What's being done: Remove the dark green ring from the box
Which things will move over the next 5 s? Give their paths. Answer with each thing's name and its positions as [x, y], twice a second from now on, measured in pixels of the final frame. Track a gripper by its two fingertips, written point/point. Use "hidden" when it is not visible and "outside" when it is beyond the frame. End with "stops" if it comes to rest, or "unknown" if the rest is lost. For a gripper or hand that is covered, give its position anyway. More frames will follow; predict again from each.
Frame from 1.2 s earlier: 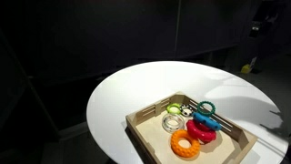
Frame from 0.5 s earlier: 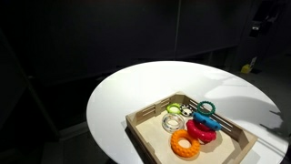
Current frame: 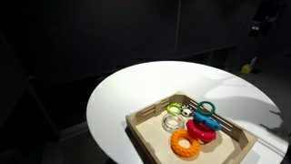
black robot gripper: [252, 36]/[264, 35] [251, 36]/[262, 34] [242, 34]/[253, 32] [227, 42]/[236, 38] [222, 60]/[229, 54] [222, 63]/[229, 57] [219, 74]/[227, 66] [216, 90]/[224, 80] [212, 99]/[221, 88] [208, 106]/[218, 94] [206, 110]/[215, 100]

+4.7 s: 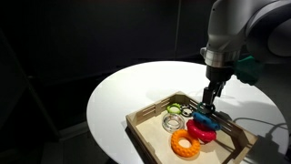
dark green ring: [206, 108] [207, 106] [209, 105] [213, 100] [218, 95] [222, 89] [230, 94] [233, 96] [235, 96] stops
orange ring: [186, 143] [191, 141] stops
red ring: [201, 130] [204, 127] stops
blue ring: [206, 121] [209, 118] stops
black robot gripper: [206, 110]/[217, 97] [206, 109]/[213, 103] [208, 109]/[212, 105] [213, 103]/[216, 100] [219, 95]/[222, 93] [225, 88]/[228, 87] [232, 92]/[237, 90] [233, 91]/[242, 87] [232, 87]/[245, 82] [236, 76]/[248, 73] [241, 63]/[251, 63]

